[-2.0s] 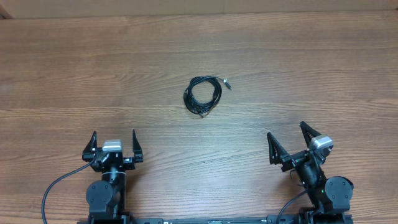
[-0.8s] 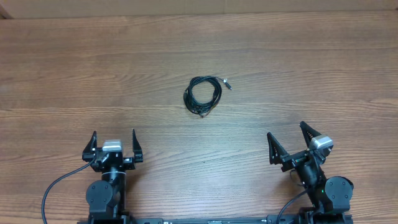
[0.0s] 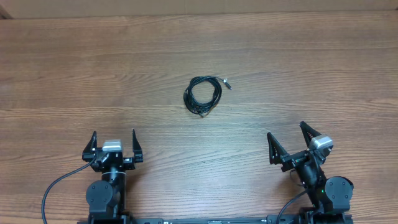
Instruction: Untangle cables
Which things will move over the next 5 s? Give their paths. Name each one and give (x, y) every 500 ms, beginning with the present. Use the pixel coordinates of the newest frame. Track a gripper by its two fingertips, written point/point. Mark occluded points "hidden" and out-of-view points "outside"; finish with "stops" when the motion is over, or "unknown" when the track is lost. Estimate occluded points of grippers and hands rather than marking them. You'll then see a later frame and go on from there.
robot's left gripper: (97, 133)/(132, 131) (97, 133)/(132, 131) (97, 133)/(132, 131) (99, 128)/(136, 130) (107, 113)/(144, 122) (129, 89)/(160, 96) (190, 92)/(211, 92) (188, 95)/(210, 93) (182, 97)/(198, 94) (184, 108)/(192, 104) (193, 101)/(193, 101)
robot's right gripper: (270, 134)/(299, 123) (270, 134)/(299, 123) (270, 134)/(299, 123) (265, 141)/(290, 131) (274, 138)/(301, 131) (273, 96)/(301, 101) (277, 89)/(299, 97) (286, 98)/(312, 101) (276, 94)/(302, 99) (276, 94)/(302, 100) (269, 93)/(295, 99)

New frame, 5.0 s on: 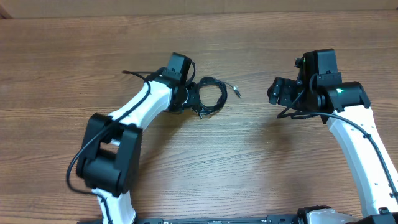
tangled black cable bundle: (210, 96) (220, 83) (221, 85) (222, 88) (227, 94) (231, 100) (240, 112) (244, 124) (250, 139) (251, 142) (251, 142)
robot's left gripper: (193, 101)/(193, 101) (212, 77)/(213, 78) (214, 75)/(214, 75) (217, 77)/(217, 77) (200, 78)/(200, 78) (178, 92)/(178, 92) (170, 93)/(171, 93) (201, 94)/(215, 103) (226, 101)/(241, 106) (247, 123)/(261, 131) (248, 139)/(258, 142)
robot's right gripper: (269, 93)/(295, 99) (245, 81)/(263, 86) (229, 81)/(242, 87) (216, 79)/(225, 83) (233, 86)/(233, 86) (257, 99)/(257, 99) (273, 112)/(273, 112) (257, 111)/(257, 111) (268, 91)/(285, 104) (313, 90)/(327, 107) (314, 93)/(329, 109)

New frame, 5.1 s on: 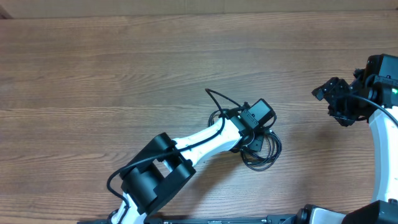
tangled black cable bundle: (251, 142) (252, 140) (253, 111) (250, 92) (243, 94) (235, 95) (225, 96) (225, 97) (235, 104) (255, 118) (251, 119)
robot's left gripper: (246, 141)/(254, 143) (249, 140)/(250, 140) (250, 98)/(250, 98) (242, 79)/(242, 79) (242, 79)/(242, 79) (209, 64)/(210, 64) (211, 69)/(211, 69) (212, 71)/(212, 71) (173, 85)/(173, 85) (158, 87)/(160, 87) (203, 99)/(207, 99)
robot's right gripper: (314, 93)/(329, 110) (313, 95)/(328, 111) (298, 93)/(311, 103) (275, 85)/(285, 91) (262, 93)/(272, 99) (281, 95)/(283, 96) (237, 88)/(249, 89) (218, 91)/(223, 91) (252, 103)/(252, 103) (257, 109)/(272, 117) (263, 97)/(286, 112)

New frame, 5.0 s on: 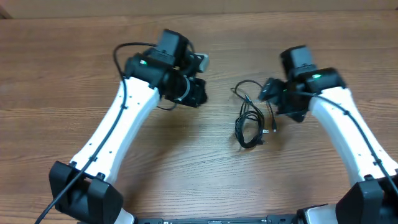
tangled black cable bundle: (251, 119) (229, 125) (229, 125) (229, 125) (229, 129) (229, 134) (228, 139) (228, 139) (226, 132) (220, 99) (210, 83)
robot's left gripper: (203, 99)/(207, 99) (235, 120)/(244, 122) (218, 110)/(227, 116) (223, 112)/(230, 120) (222, 120)/(226, 124) (221, 130)/(229, 138) (228, 126)/(238, 137) (230, 130)/(237, 138) (229, 126)/(229, 126) (230, 77)/(230, 77) (218, 65)/(218, 65)
robot's right gripper: (263, 97)/(286, 112) (287, 83)/(304, 99) (288, 86)/(305, 101) (288, 88)/(305, 103) (288, 89)/(304, 104) (288, 87)/(305, 101) (288, 86)/(305, 99) (287, 87)/(305, 99) (287, 88)/(305, 100) (280, 85)/(293, 96) (241, 87)/(254, 94)

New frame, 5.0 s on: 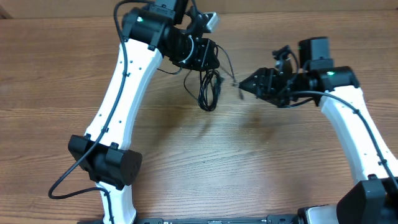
tangled black cable bundle: (210, 83) (213, 86) (213, 85) (206, 95) (211, 103) (213, 108) (213, 108) (209, 101) (201, 85) (199, 79) (200, 83)
robot's left gripper: (218, 65)/(218, 65) (219, 64)/(219, 64) (219, 64)/(219, 64) (201, 65)/(201, 65) (180, 71)/(200, 76) (205, 69)/(218, 83) (218, 85)/(224, 91) (219, 84)/(219, 84) (184, 64)/(184, 64) (193, 59)/(193, 59) (199, 65)/(199, 65)
robot's right gripper: (241, 87)/(254, 94) (219, 92)/(234, 101) (217, 90)/(226, 97) (223, 94)/(223, 94) (234, 99)/(234, 99) (236, 103)/(236, 103) (233, 102)/(233, 102) (223, 95)/(223, 95) (236, 104)/(241, 100) (223, 89)/(235, 87) (214, 74)/(223, 72)

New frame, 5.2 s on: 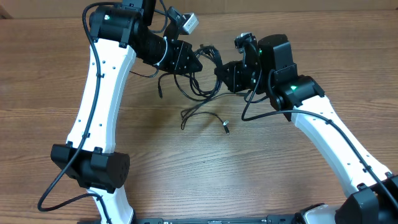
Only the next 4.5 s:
tangled black cable bundle: (201, 85) (205, 95) (209, 104) (210, 112) (213, 113) (216, 113) (226, 114) (232, 128) (240, 136) (249, 141)
robot's left gripper: (200, 67)/(201, 67) (188, 67)/(188, 67) (171, 65)/(174, 65) (196, 64)/(209, 72) (197, 78)/(209, 84) (200, 82)/(212, 87) (206, 86)/(218, 90) (202, 81)/(213, 84) (189, 81)/(200, 83) (216, 88)/(227, 93)
robot's right gripper: (219, 71)/(221, 71) (234, 77)/(234, 77) (231, 92)/(231, 92) (231, 100)/(231, 100) (231, 99)/(231, 99) (231, 97)/(231, 97) (227, 95)/(227, 95) (235, 90)/(235, 90) (271, 104)/(277, 107) (281, 113)/(300, 121)

